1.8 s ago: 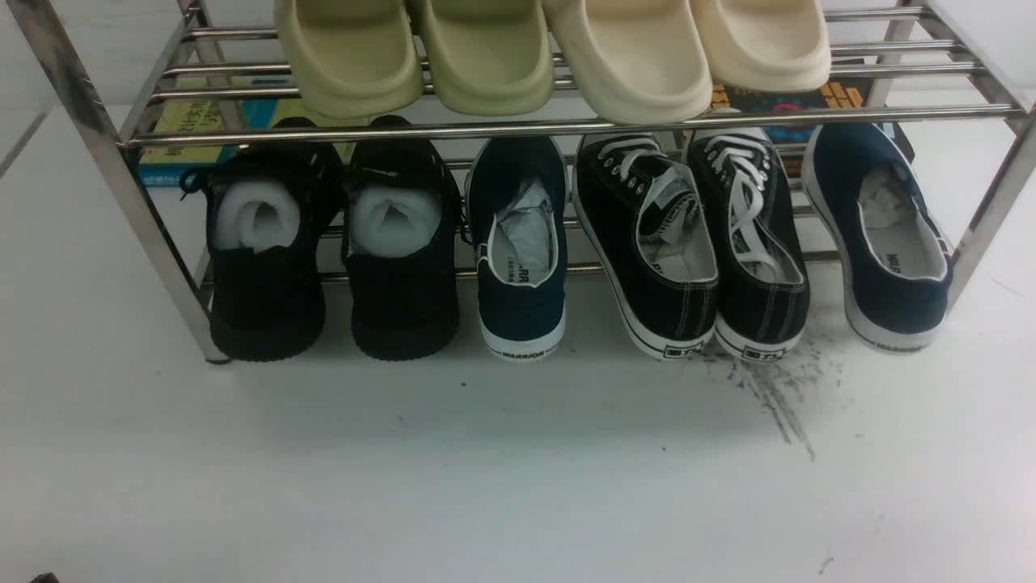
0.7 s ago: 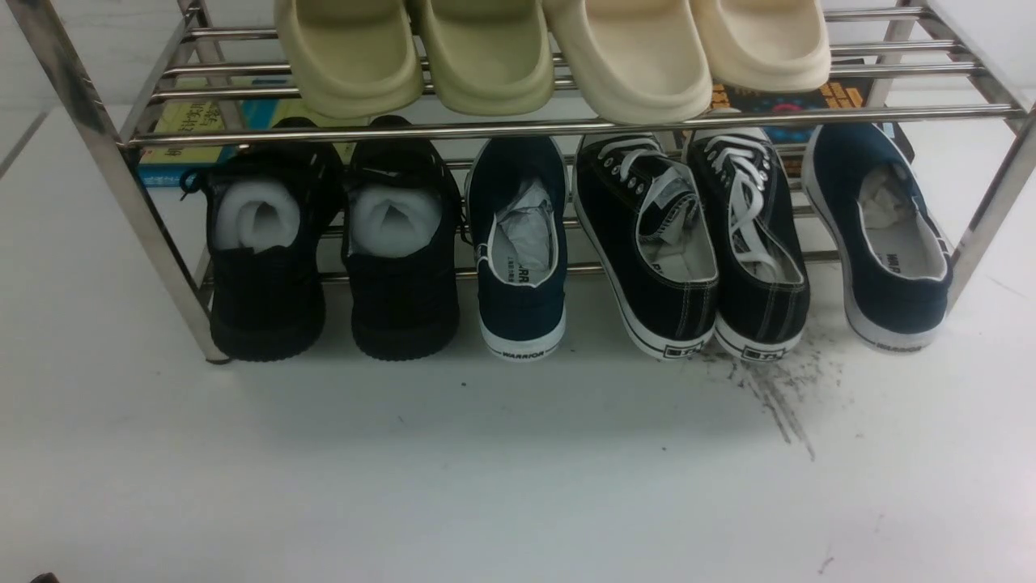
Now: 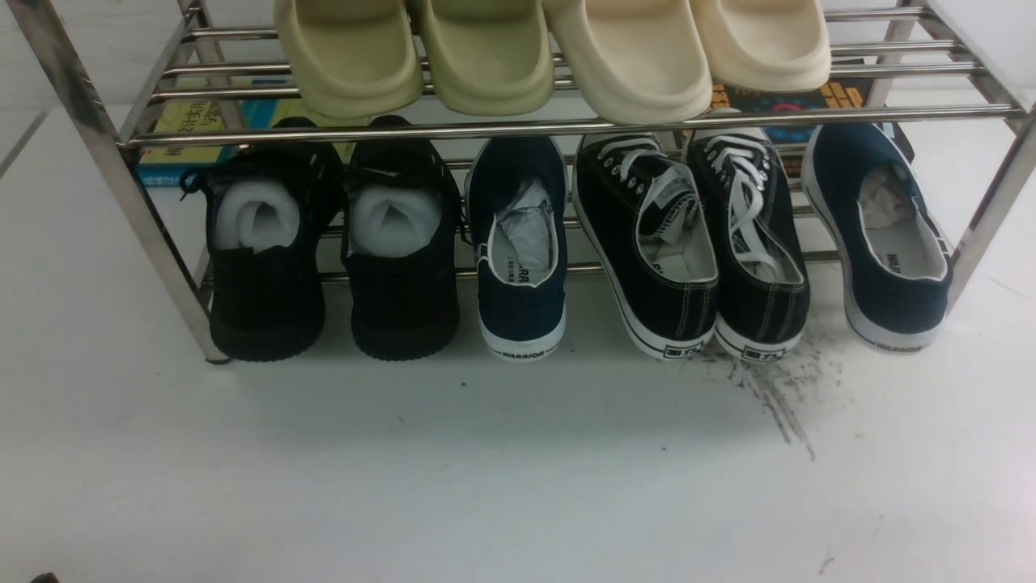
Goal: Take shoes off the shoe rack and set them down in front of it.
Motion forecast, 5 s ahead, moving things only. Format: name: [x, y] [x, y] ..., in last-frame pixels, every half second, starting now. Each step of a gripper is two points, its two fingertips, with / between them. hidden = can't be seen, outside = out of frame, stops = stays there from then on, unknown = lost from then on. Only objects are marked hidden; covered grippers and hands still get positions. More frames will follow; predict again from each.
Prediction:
black canvas sneaker with white laces: [751, 241] [751, 241] [751, 241] [751, 241] [751, 241] [751, 241] [752, 243] [762, 245] [802, 257] [866, 283] [890, 358]
robot's right gripper: outside outside outside outside [846, 254]/[885, 255] [714, 225]/[752, 221] [707, 243]/[741, 238] [720, 247]/[732, 245] [784, 242]/[786, 242] [851, 246]/[853, 245] [915, 196]/[918, 195]

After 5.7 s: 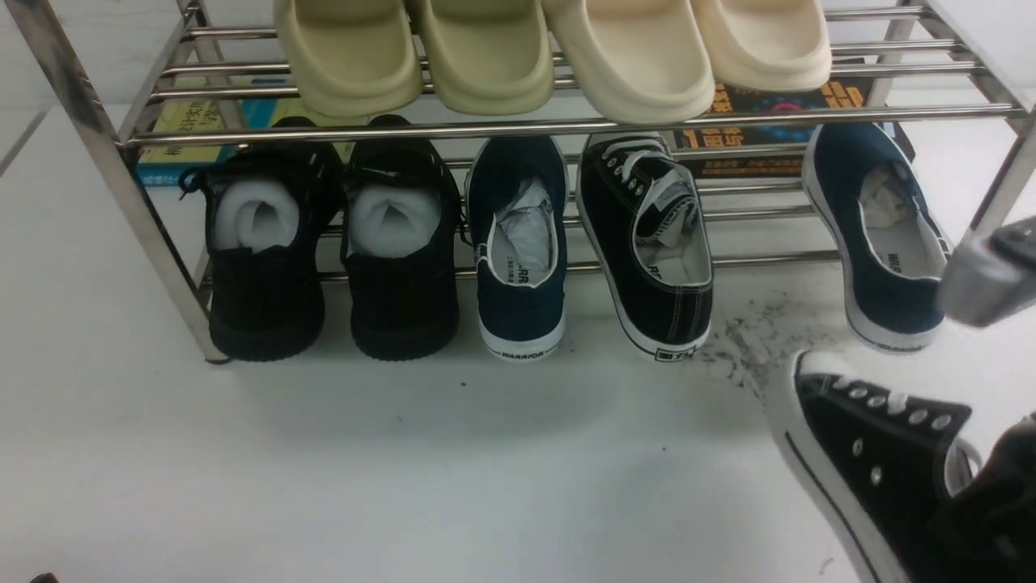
black canvas sneaker with white laces: [898, 494] [851, 523] [848, 514] [904, 463] [895, 425] [847, 476] [818, 470] stops
robot's right gripper: [905, 496]/[908, 494] [874, 575]/[879, 575] [844, 538]/[849, 537] [864, 456]/[870, 455] [874, 356]/[881, 355] [800, 486]/[808, 485] [725, 471]/[769, 468] [835, 516]/[863, 503] [913, 570]/[913, 570] outside outside

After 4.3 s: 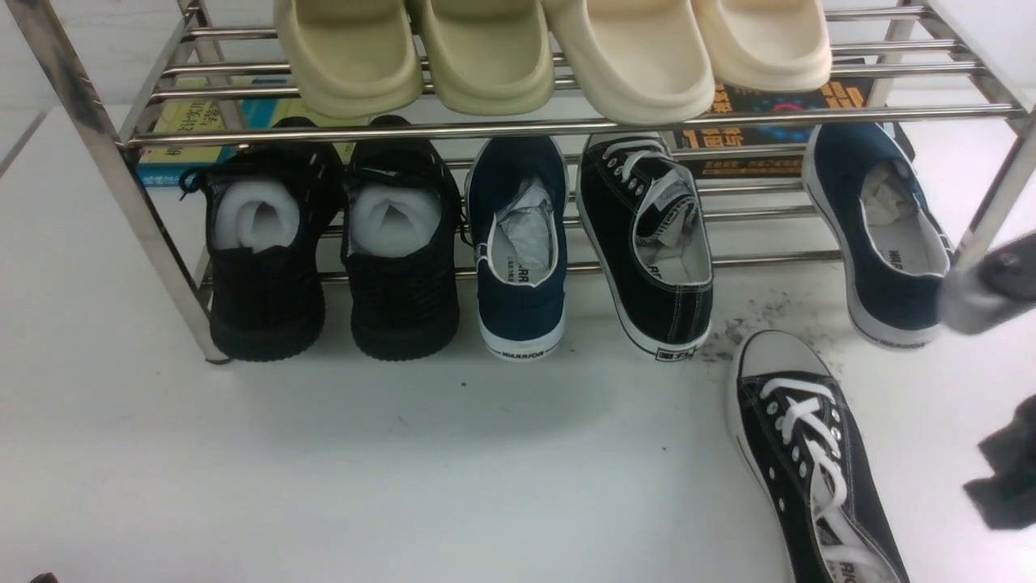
robot's left gripper: outside outside outside/[83, 581] [103, 581]/[102, 552] [97, 467]/[97, 466] [231, 427]/[231, 427] [360, 412]/[365, 410] [411, 355]/[452, 342] [531, 287]/[574, 278] [650, 262]/[704, 257] [606, 236]/[666, 227]
robot's right gripper: [951, 454]/[951, 454] outside outside outside outside outside outside outside outside stops

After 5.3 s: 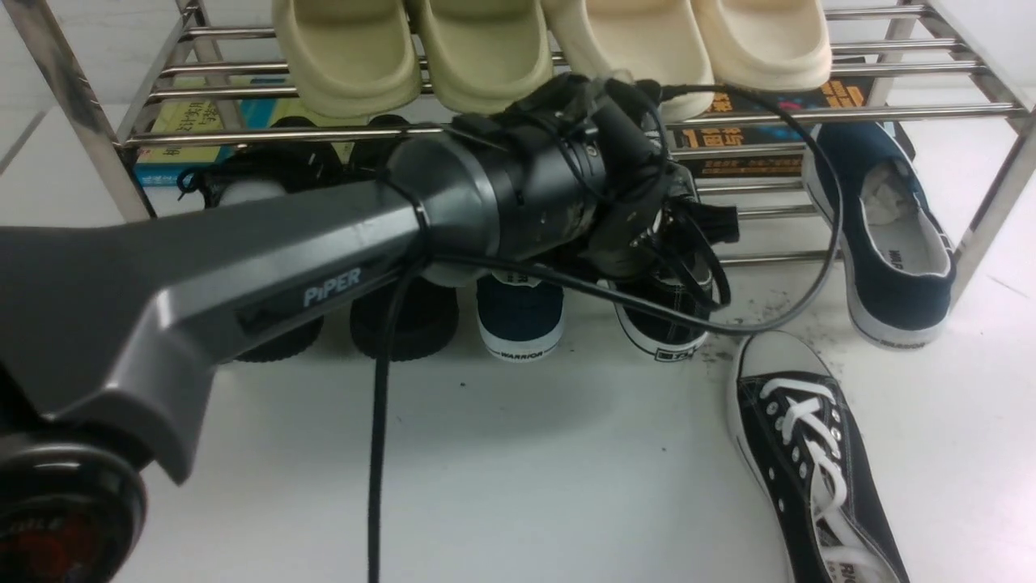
black canvas sneaker with white laces: [647, 243] [652, 243] [714, 244] [677, 299] [629, 389] [627, 532] [634, 487] [628, 454] [634, 466] [639, 476] [637, 476]
robot's left gripper: [622, 265]/[679, 258] [644, 263]/[677, 262] [661, 232]/[662, 232] [644, 275]/[646, 275] [532, 334]/[534, 334] outside [628, 561]/[630, 561] [601, 496]/[603, 496] [605, 544]/[607, 543] [598, 563]/[621, 558] [535, 514]/[615, 503]

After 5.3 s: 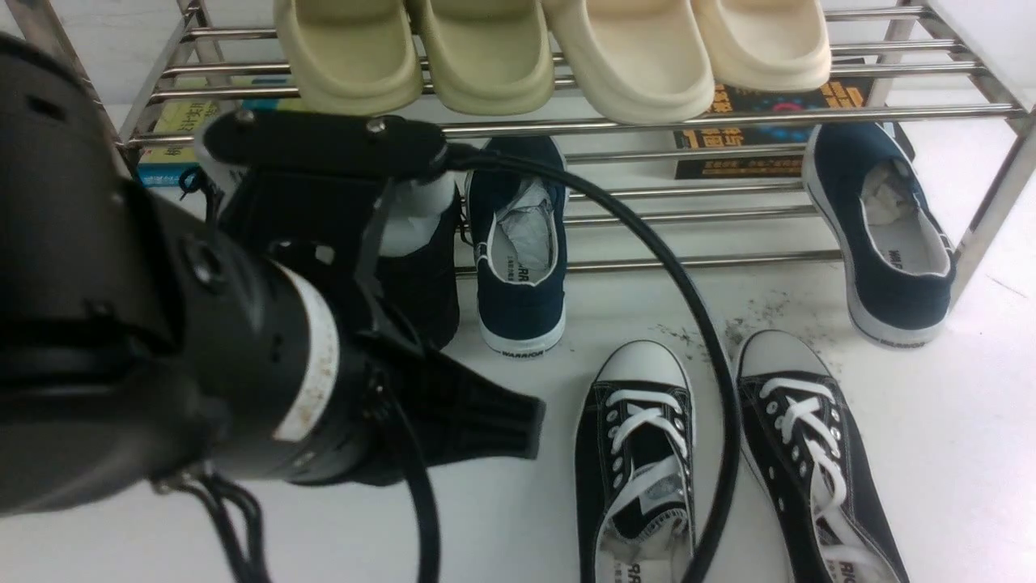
robot's left gripper: [402, 416]/[423, 419] [387, 399]/[388, 399] [385, 393]/[386, 393] [376, 376]/[380, 377] [372, 371]/[379, 372] [370, 340]/[379, 343] [374, 321]/[385, 324] [324, 302]/[332, 304] [307, 309]/[314, 310] [310, 315]/[317, 317] [318, 332]/[325, 334]
robot's right gripper: outside [1003, 511]/[1004, 511] [1004, 508]/[1005, 507] [1004, 508]/[1005, 506] [1033, 523]/outside outside outside outside outside outside outside

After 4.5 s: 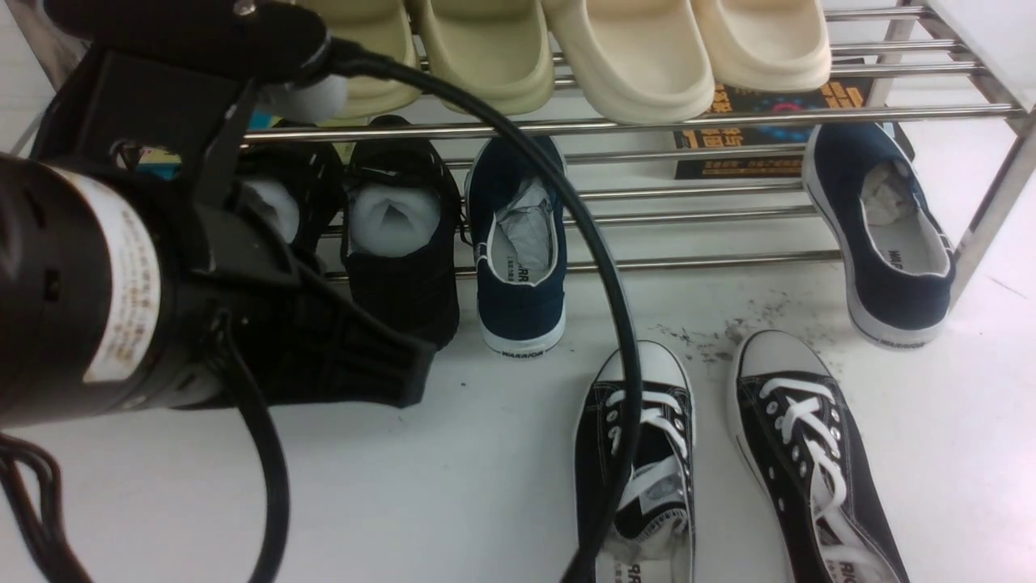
robot's left gripper: [310, 315]/[317, 317] [318, 332]/[325, 334] [206, 388]/[209, 389] outside outside [207, 441]/[210, 442] [170, 435]/[175, 436] outside outside/[123, 581] outside outside

